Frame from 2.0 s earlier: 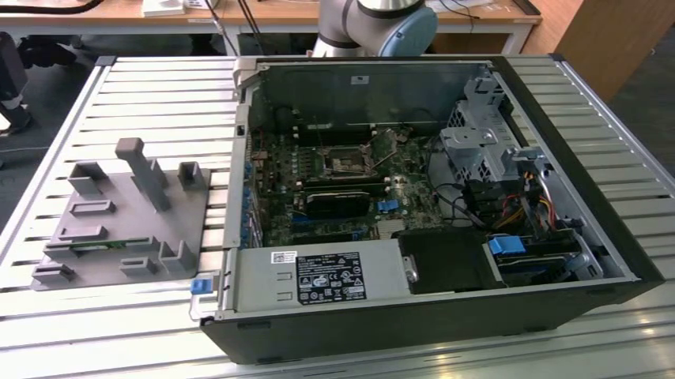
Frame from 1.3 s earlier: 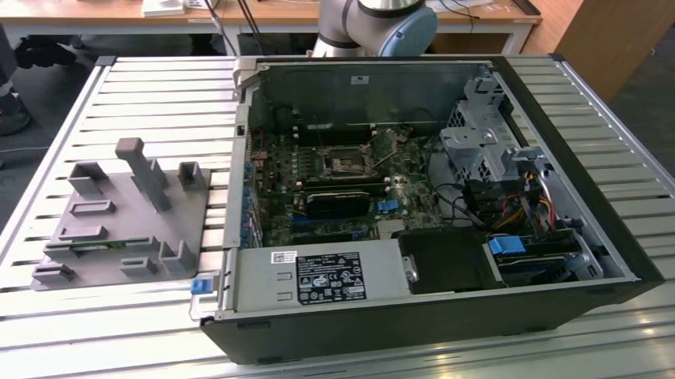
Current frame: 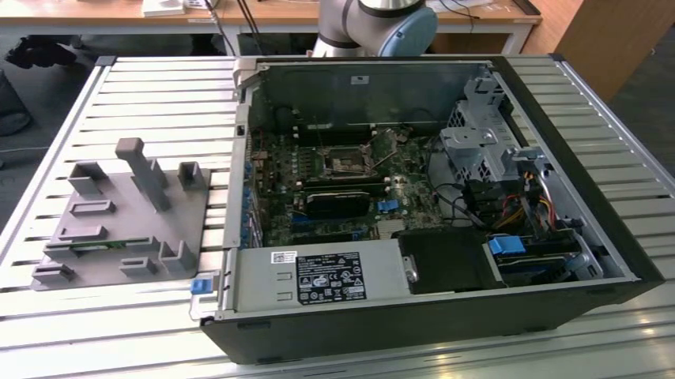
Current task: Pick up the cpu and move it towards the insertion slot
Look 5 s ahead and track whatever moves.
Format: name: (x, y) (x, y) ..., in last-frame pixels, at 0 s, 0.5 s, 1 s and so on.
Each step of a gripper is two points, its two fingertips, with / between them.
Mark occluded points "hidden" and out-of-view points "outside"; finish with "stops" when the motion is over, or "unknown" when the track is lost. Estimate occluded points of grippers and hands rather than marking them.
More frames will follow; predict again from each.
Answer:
square silver CPU: hidden hidden hidden (1, 83) (7, 83) (12, 83) (18, 83) (23, 83) (28, 83) (34, 83) (39, 83)
gripper: outside (10, 87)/outside (23, 87)/outside (33, 87)/outside (42, 87)/outside (49, 87)/(0, 87) (55, 87)/(7, 87) (61, 87)/(13, 87) (67, 87)/(18, 86) (71, 87)/(23, 86) (75, 87)/(27, 86)

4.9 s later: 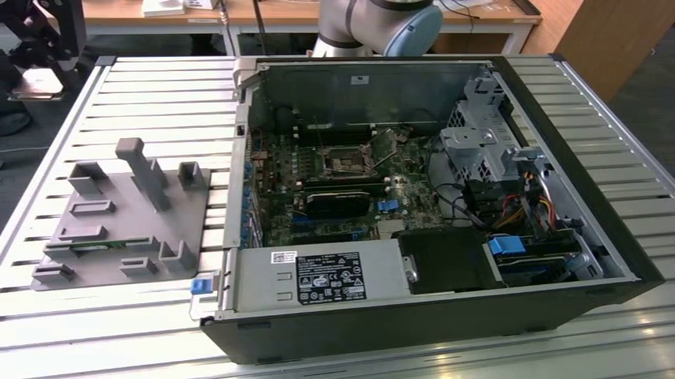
square silver CPU: (38, 83) (42, 83) (48, 83) (55, 82) (61, 82) (66, 82) (72, 82) (78, 82) (85, 81) (90, 81) (97, 81)
gripper: (74, 87)/(26, 86) (78, 87)/(31, 86) (84, 86)/(36, 86) (90, 86)/(42, 85) (95, 86)/(48, 85) (101, 86)/(54, 85) (107, 86)/(59, 84) (112, 86)/(65, 84) (119, 86)/(72, 84) (123, 86)/(76, 84) (130, 86)/(84, 84)

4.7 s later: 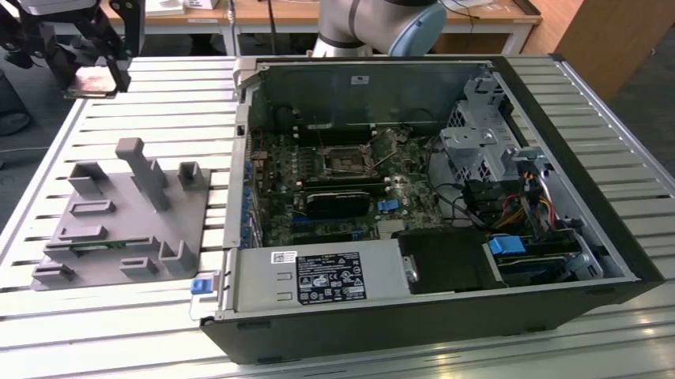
square silver CPU: (92, 81) (101, 81) (109, 81) (115, 81) (121, 81) (127, 81) (132, 81) (136, 81) (139, 81) (143, 81) (147, 81)
gripper: (125, 86)/(78, 84) (133, 85)/(87, 84) (140, 85)/(94, 84) (146, 85)/(100, 83) (151, 85)/(106, 83) (157, 85)/(112, 83) (162, 85)/(117, 83) (166, 85)/(120, 83) (169, 85)/(124, 83) (172, 85)/(127, 83) (175, 84)/(130, 83)

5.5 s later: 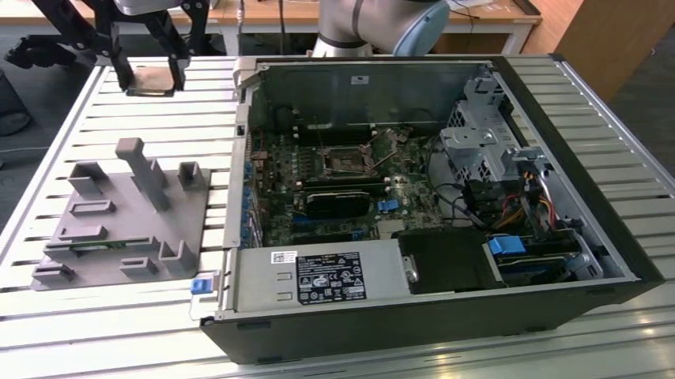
square silver CPU: (151, 81) (157, 80) (162, 80) (168, 80) (172, 80) (177, 80) (182, 80) (186, 80) (191, 79) (196, 79) (200, 79)
gripper: (180, 84)/(135, 83) (186, 84)/(141, 83) (191, 84)/(146, 82) (196, 84)/(151, 82) (200, 84)/(156, 82) (204, 84)/(160, 82) (209, 84)/(165, 82) (213, 83)/(170, 82) (217, 83)/(174, 82) (222, 83)/(178, 82) (226, 83)/(183, 81)

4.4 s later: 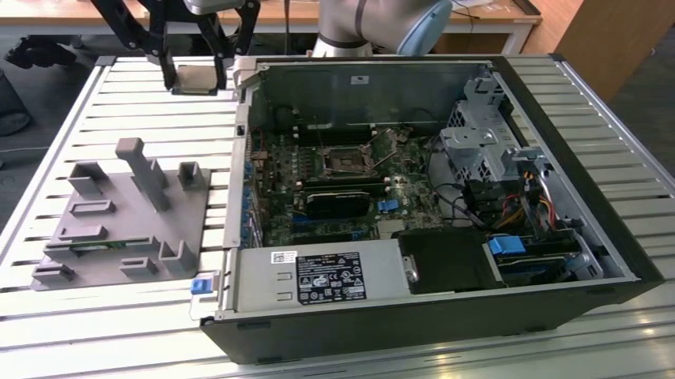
square silver CPU: (195, 79) (199, 79) (204, 79) (208, 79) (213, 79) (218, 79) (222, 79) (227, 79) (231, 79) (235, 79) (239, 78)
gripper: (221, 83)/(177, 82) (225, 83)/(182, 81) (229, 83)/(186, 81) (233, 83)/(190, 81) (238, 83)/(195, 81) (243, 83)/(200, 81) (247, 83)/(205, 81) (251, 83)/(209, 81) (255, 82)/(212, 81) (258, 82)/(216, 81) (262, 82)/(220, 81)

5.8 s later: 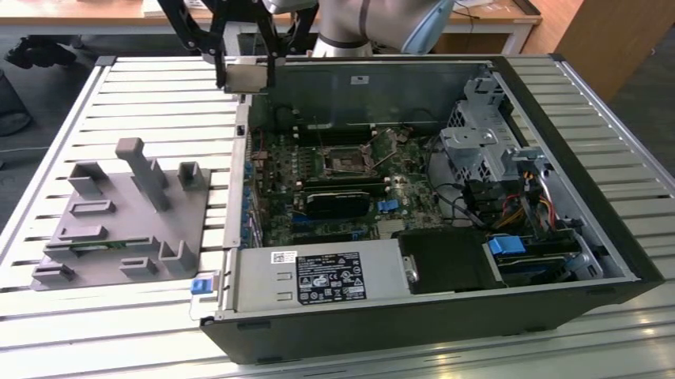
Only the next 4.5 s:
square silver CPU: (246, 78) (251, 78) (257, 78) (263, 78) (270, 77) (276, 77) (283, 77) (288, 76) (295, 74) (298, 74)
gripper: (269, 82)/(227, 80) (274, 82)/(232, 80) (279, 82)/(237, 80) (284, 82)/(243, 80) (291, 82)/(250, 80) (298, 81)/(257, 80) (304, 81)/(263, 79) (309, 81)/(269, 79) (313, 80)/(273, 79) (323, 76)/(283, 77)

